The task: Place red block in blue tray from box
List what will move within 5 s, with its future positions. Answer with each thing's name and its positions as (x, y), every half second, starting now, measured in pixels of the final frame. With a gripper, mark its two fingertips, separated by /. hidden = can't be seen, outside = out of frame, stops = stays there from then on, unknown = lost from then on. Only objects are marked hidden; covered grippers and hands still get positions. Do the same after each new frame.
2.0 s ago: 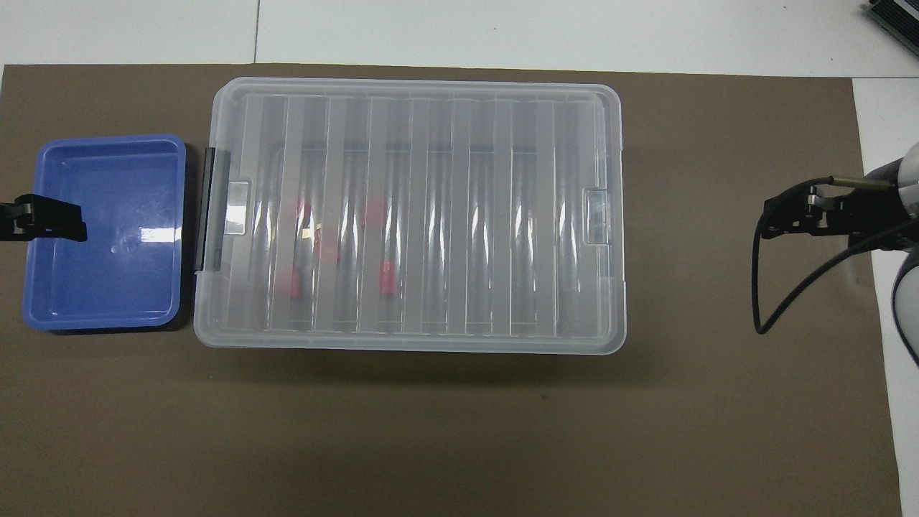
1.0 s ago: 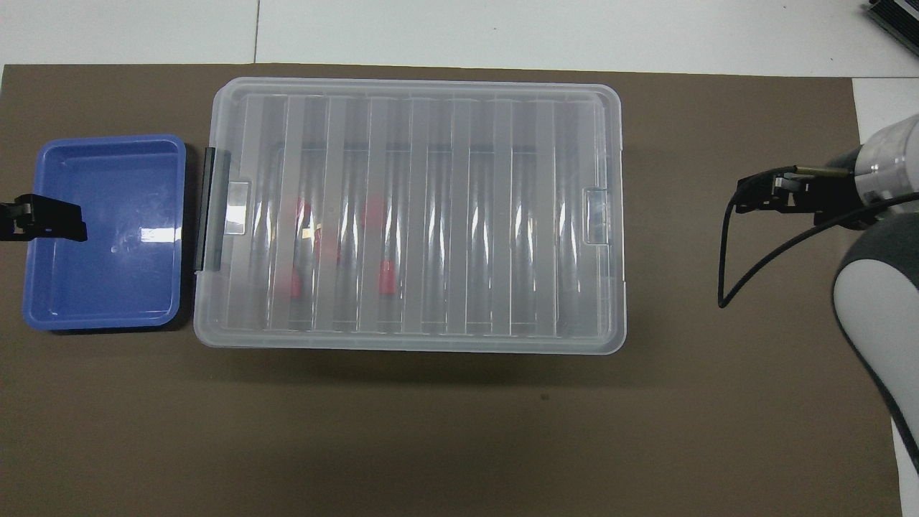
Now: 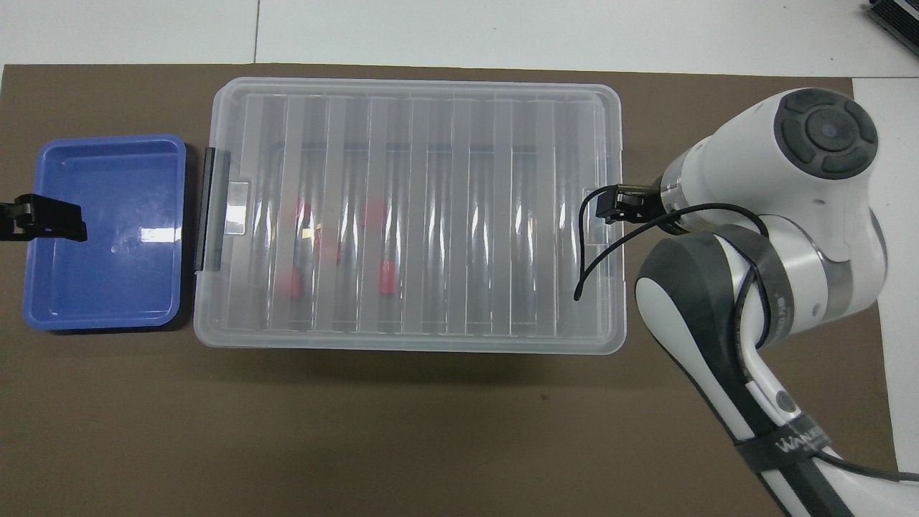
clear plastic box lid: (414, 214) (414, 214) (425, 214) (487, 214) (540, 216) (566, 217) stops
robot's left gripper: (75, 230)/outside (75, 230)/outside (74, 230)/outside (74, 230)/outside (76, 220)/outside (165, 200)/(94, 226) (295, 209)/(234, 227) (295, 202)/(236, 224) (323, 233)/(269, 252) (349, 244)/(300, 258) (350, 242)/(301, 254)
robot's right gripper: (672, 226)/(611, 217) (660, 258)/(600, 253) (679, 265)/(617, 267) (743, 251)/(682, 260) (804, 251)/(745, 266) (827, 251)/(770, 270) (837, 251)/(780, 271) (838, 266)/(772, 275) (813, 250)/(739, 243) (862, 214)/(778, 203) (876, 236)/(792, 222)

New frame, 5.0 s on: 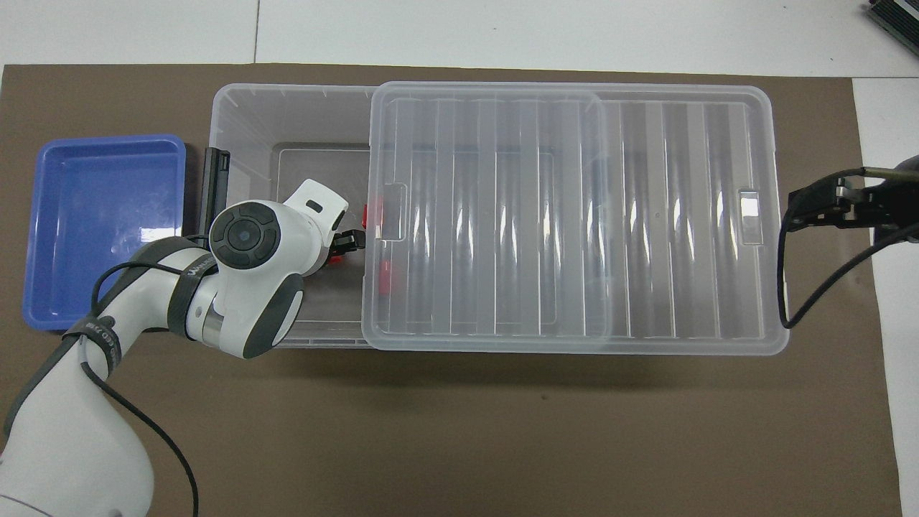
clear plastic box lid: (573, 217) (573, 217) (573, 217) (573, 217) (573, 217) (573, 217) (573, 217) (573, 217) (545, 215) (484, 214) (449, 214)
red block: (329, 247) (329, 247) (329, 247) (321, 242) (260, 218) (124, 210) (21, 206) (42, 216) (87, 227) (118, 241) (122, 243)
robot's left gripper: (350, 242)/(301, 254) (348, 241)/(304, 251) (341, 244)/(315, 250) (330, 240)/(312, 244) (285, 210)/(264, 217) (153, 199)/(128, 204) (23, 208)/outside (51, 216)/(28, 219) (97, 228)/(77, 230) (128, 243)/(109, 243) (132, 244)/(113, 244)
robot's right gripper: (875, 236)/(791, 223) (886, 244)/(802, 230) (878, 242)/(794, 229) (874, 239)/(791, 229) (851, 227)/(798, 220) (824, 223)/(824, 223) (821, 226)/(820, 225) (795, 228)/(794, 228) (751, 230)/(750, 230) (693, 242)/(692, 242) (658, 249)/(657, 249)

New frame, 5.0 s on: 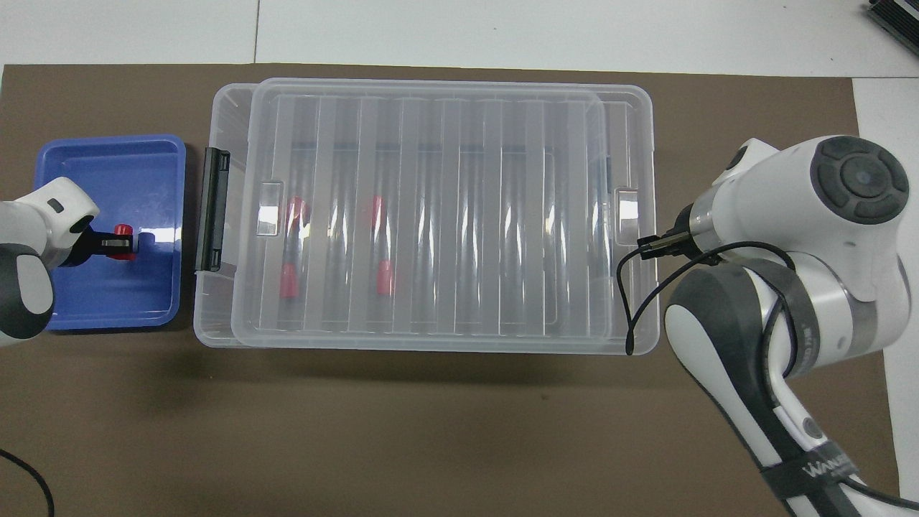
clear plastic box lid: (449, 214) (429, 214) (419, 214) stops
robot's left gripper: (132, 244)/(113, 244) (137, 249)/(119, 249) (142, 248)/(112, 249) (143, 248)/(111, 248) (116, 235)/(79, 235) (109, 234)/(61, 233) (68, 236)/outside (73, 236)/outside (71, 236)/outside (84, 236)/(7, 233) (83, 236)/(7, 233)
robot's right gripper: (659, 249)/(658, 249) (640, 253)/(639, 253) (633, 255)/(632, 255) (628, 257)/(627, 257) (656, 261)/(656, 261) (729, 256)/(713, 254) (847, 234)/(769, 225) (867, 230)/(786, 218) (873, 243)/(789, 231) stops

